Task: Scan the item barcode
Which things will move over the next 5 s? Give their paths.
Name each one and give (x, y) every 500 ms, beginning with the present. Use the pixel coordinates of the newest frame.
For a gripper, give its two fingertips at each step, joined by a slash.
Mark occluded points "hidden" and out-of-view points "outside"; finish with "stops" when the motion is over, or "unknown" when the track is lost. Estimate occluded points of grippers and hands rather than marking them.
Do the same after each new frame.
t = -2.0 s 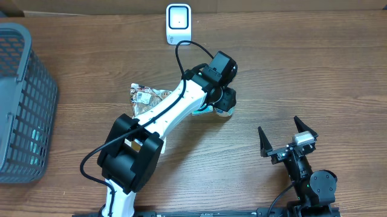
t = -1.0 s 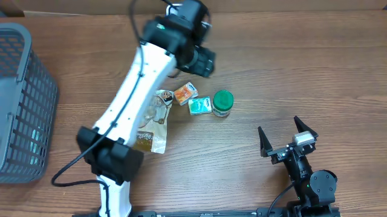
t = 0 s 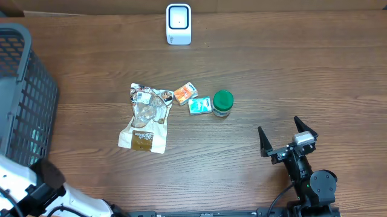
teal wipes packet: (33, 145) (33, 145) (33, 145) (33, 145) (33, 148) (32, 149) (30, 151) hidden hidden (80, 53) (161, 92)
robot's left gripper: outside outside outside (6, 151)/(25, 130) (12, 150)/(28, 136) (10, 154)/(26, 140) (20, 147)/(21, 147) outside outside (81, 42)/(82, 42) (166, 80)/(167, 80)

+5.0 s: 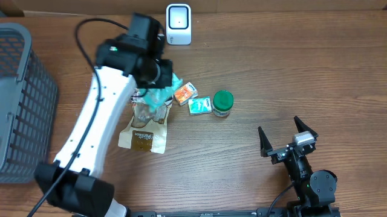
teal wipes packet: (161, 92) (170, 102) (178, 113) (187, 123) (186, 125) (185, 128) (185, 131) stops
robot's left gripper: (166, 80)/(167, 80) (181, 104)/(182, 104) (185, 115)/(186, 115) (185, 115)/(185, 115) (184, 114)/(185, 114) (185, 118)/(185, 118) (175, 121)/(196, 113) (179, 106)/(201, 102) (170, 89)/(200, 89) (151, 81)/(183, 83) (151, 76)/(183, 81)

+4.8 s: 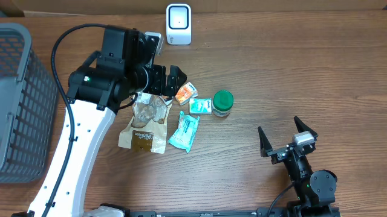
robot's left gripper: (151, 73)/(183, 78) (152, 77)/(183, 81) (156, 79)/(187, 84) (161, 83)/(192, 88) (159, 82)/(190, 87) (159, 82)/(190, 87) (158, 82)/(190, 87) (156, 82)/(187, 87) (154, 83)/(186, 87) (122, 87)/(155, 83) (98, 93)/(104, 90)
robot's right gripper: (261, 129)/(293, 118) (261, 129)/(293, 118) (261, 129)/(293, 118) (261, 129)/(293, 118) (261, 129)/(293, 118) (261, 129)/(293, 118) (261, 129)/(293, 118) (261, 128)/(293, 118) (264, 127)/(296, 118) (255, 131)/(283, 119) (243, 101)/(266, 88)

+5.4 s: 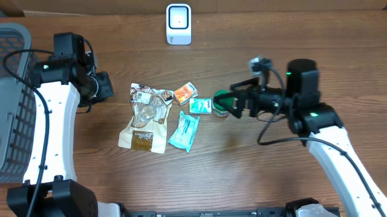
teal wipes packet: (184, 132) (184, 132) (184, 132) (184, 132) (185, 133) (185, 137) (185, 140) (185, 142) (186, 143) (193, 143) (193, 143)
beige and brown snack pouch: (146, 119) (146, 119) (146, 119) (147, 119) (152, 116) (154, 116) (154, 116) (154, 116) (153, 116) (162, 112) (191, 85)
robot's left gripper: (103, 94)/(103, 94) (119, 98)/(119, 98) (137, 104)/(137, 104) (137, 106)/(137, 106) (142, 103)/(142, 103) (145, 102)/(145, 102) (145, 102)/(145, 102) (146, 102)/(146, 102) (147, 102)/(147, 102) (120, 87)/(120, 87) (87, 90)/(117, 82)
robot's right gripper: (215, 100)/(228, 89) (187, 103)/(206, 100) (174, 102)/(176, 102) (174, 105)/(175, 105) (171, 112)/(178, 112) (166, 115)/(176, 116) (156, 118)/(165, 118) (153, 119)/(161, 119) (158, 120)/(158, 120) (163, 114)/(163, 114) (193, 91)/(193, 91)

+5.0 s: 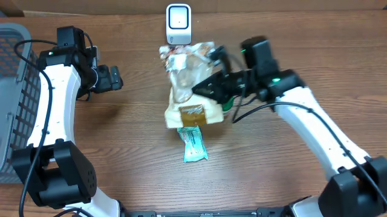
beige and brown snack pouch: (191, 85) (209, 79) (226, 72) (218, 48) hidden (212, 17) (199, 16) (195, 16) (270, 50) (301, 78) (282, 92)
robot's left gripper: (87, 90)/(117, 82) (75, 91)/(106, 84) stops
robot's right gripper: (193, 91)/(193, 91) (222, 78)/(222, 78) (231, 80)/(231, 80) (219, 54)/(219, 54) (213, 15)/(213, 15) (206, 12)/(206, 12) (186, 15)/(186, 15) (187, 13)/(187, 13) (294, 18)/(294, 18) (311, 66)/(311, 66) (305, 75)/(307, 76)

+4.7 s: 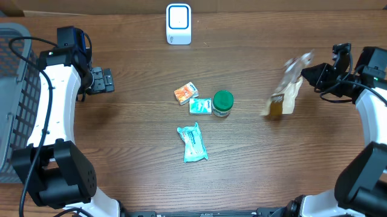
beige and brown snack pouch: (288, 86) (278, 96) stops
robot's right gripper: (303, 72)/(303, 72) (301, 70)/(309, 78) (302, 47)/(319, 59) (311, 45)/(328, 58) (307, 44)/(323, 55) (295, 53)/(308, 65) (227, 97)/(253, 98) (217, 88)/(246, 83) (214, 95)/(237, 93) (212, 102)/(233, 104) (216, 106)/(231, 101)

